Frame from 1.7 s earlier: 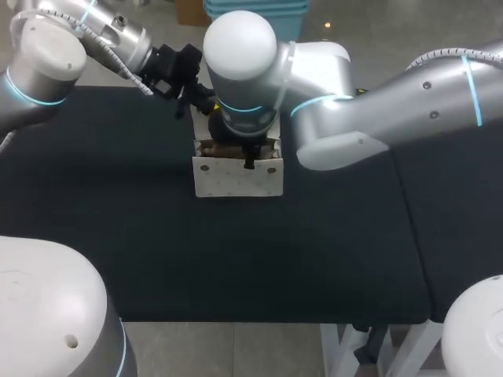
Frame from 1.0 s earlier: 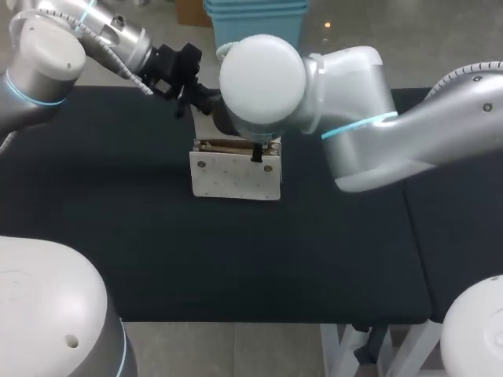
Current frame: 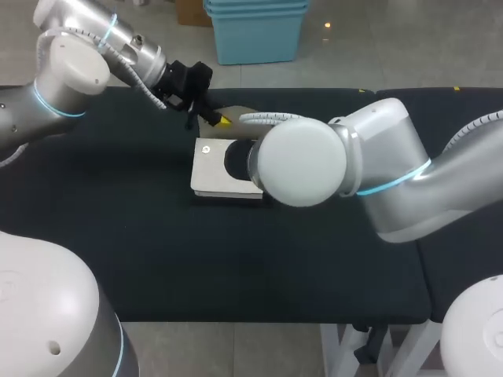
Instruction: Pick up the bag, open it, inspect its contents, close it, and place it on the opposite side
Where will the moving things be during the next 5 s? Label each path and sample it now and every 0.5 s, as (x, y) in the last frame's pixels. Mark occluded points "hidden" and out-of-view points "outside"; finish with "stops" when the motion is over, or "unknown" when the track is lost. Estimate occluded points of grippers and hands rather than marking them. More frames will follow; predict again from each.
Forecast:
white flap handbag: (232, 154) (232, 163) (233, 169) (231, 170) (230, 171) (230, 175) (230, 180) stops
robot's left gripper: (227, 119) (226, 134) (225, 139) (223, 139) (223, 140) (224, 146) (220, 160) (219, 154) (214, 149) (214, 165) (211, 166)
robot's right gripper: (267, 161) (264, 174) (256, 188) (253, 194) (252, 191) stops

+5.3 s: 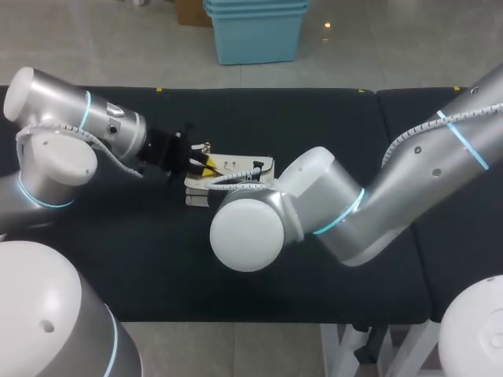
robot's left gripper: (211, 168) (213, 168) (212, 168) (213, 169) (210, 170) (215, 168) (213, 168) (214, 163) (205, 155) (193, 154) (186, 154)
robot's right gripper: (253, 190) (253, 190) (253, 190) (253, 190) (253, 190) (253, 190) (253, 190) (253, 190) (253, 186) (256, 175) (270, 156)

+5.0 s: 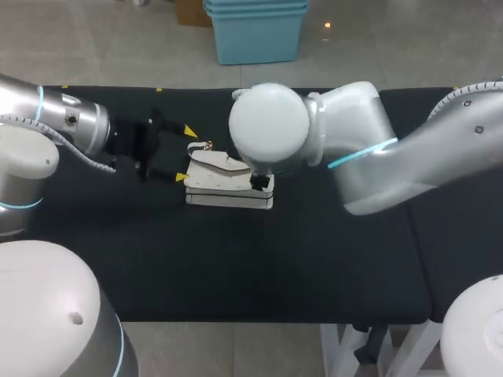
robot's left gripper: (186, 154) (185, 148) (192, 134) (189, 129) (188, 130) (179, 139) (178, 146) (178, 153) (182, 153) (186, 155) (194, 156)
robot's right gripper: (270, 156) (278, 142) (278, 136) (290, 135) (292, 135) (298, 130) (295, 143) (290, 149) (287, 155) (277, 155) (273, 164)

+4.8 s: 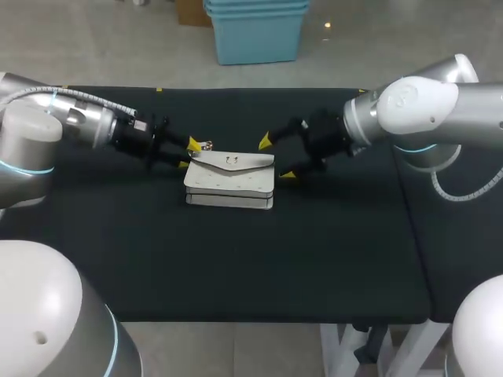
white flap handbag: (229, 179) (228, 179) (227, 178) (228, 179) (229, 179) (232, 180) (235, 182) (236, 182) (235, 181) (226, 176) (207, 165)
robot's left gripper: (192, 155) (196, 157) (196, 158) (197, 157) (197, 158) (195, 162) (194, 171) (189, 182) (193, 182) (177, 175) (173, 162)
robot's right gripper: (275, 160) (266, 169) (266, 172) (267, 171) (268, 168) (287, 159) (302, 157) (305, 159) (311, 156) (317, 154) (323, 148)

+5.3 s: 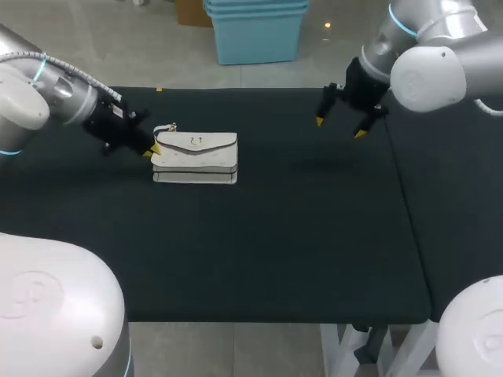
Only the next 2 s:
white flap handbag: (195, 157) (164, 141) (140, 125) (116, 109) (107, 104)
robot's left gripper: (154, 150) (125, 131) (101, 116) (77, 100) (68, 95)
robot's right gripper: (341, 127) (364, 116) (382, 110) (386, 107) (387, 107)

